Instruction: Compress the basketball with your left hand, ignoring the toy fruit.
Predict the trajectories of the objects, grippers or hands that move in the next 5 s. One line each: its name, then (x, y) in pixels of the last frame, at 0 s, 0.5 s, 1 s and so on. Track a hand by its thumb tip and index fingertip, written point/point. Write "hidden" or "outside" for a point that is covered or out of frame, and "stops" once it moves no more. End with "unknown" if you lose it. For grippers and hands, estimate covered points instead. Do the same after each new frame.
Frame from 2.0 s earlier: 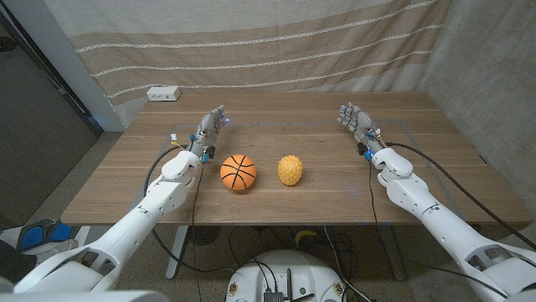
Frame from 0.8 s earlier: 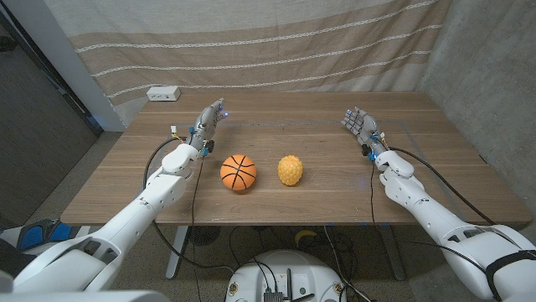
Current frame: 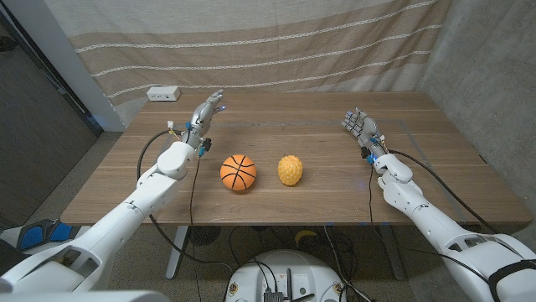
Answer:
left robot hand: (225, 107)/(222, 90) (223, 103)/(221, 88) (222, 98)/(220, 89) (224, 102)/(220, 91) (227, 106)/(223, 94) (231, 110)/(226, 96) (237, 116)/(231, 100) (244, 122)/(237, 103) (249, 127)/(242, 106) (253, 132)/(245, 107) (257, 141)/(244, 108)
right robot hand: (349, 113)/(357, 108) (347, 113)/(354, 108) (345, 112)/(353, 108) (345, 111)/(354, 107) (348, 111)/(356, 107) (348, 111)/(357, 107) (348, 113)/(358, 109) (350, 115)/(359, 111) (353, 117)/(363, 113) (356, 118)/(366, 115) (360, 120)/(370, 118)

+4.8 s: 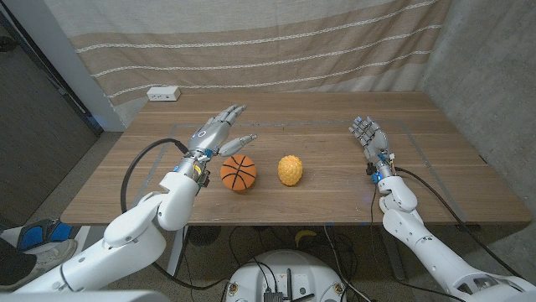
left robot hand: (256, 136)/(245, 107) (257, 148)/(241, 109) (256, 151)/(239, 115) (256, 155)/(238, 123) (257, 161)/(239, 128) (255, 165)/(240, 133) (254, 169)/(241, 138) (253, 173)/(244, 142) (252, 176)/(245, 148) (248, 178)/(241, 155) (248, 178)/(239, 158)
right robot hand: (358, 119)/(368, 117) (362, 122)/(372, 120) (365, 125)/(375, 122) (367, 126)/(377, 124) (367, 126)/(378, 125) stops

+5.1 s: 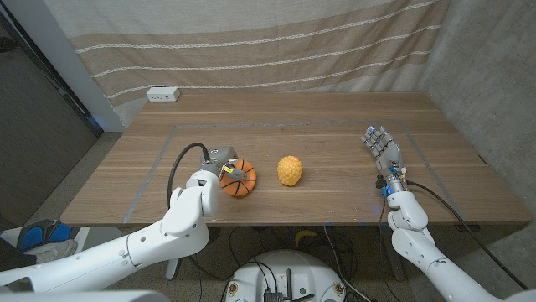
small orange basketball: (238, 177) (239, 177) (239, 175) (237, 170) (239, 158) (238, 148) (237, 139) (234, 132) (231, 125) (225, 121) (222, 117)
left robot hand: (248, 178)/(239, 158) (249, 178)/(239, 157) (250, 177)/(240, 155) (250, 171)/(238, 150) (250, 159)/(238, 138) (250, 148)/(235, 128) (250, 138)/(233, 119) (246, 130)/(228, 112) (242, 122)/(224, 106) (235, 117)/(215, 103) (229, 111)/(210, 101)

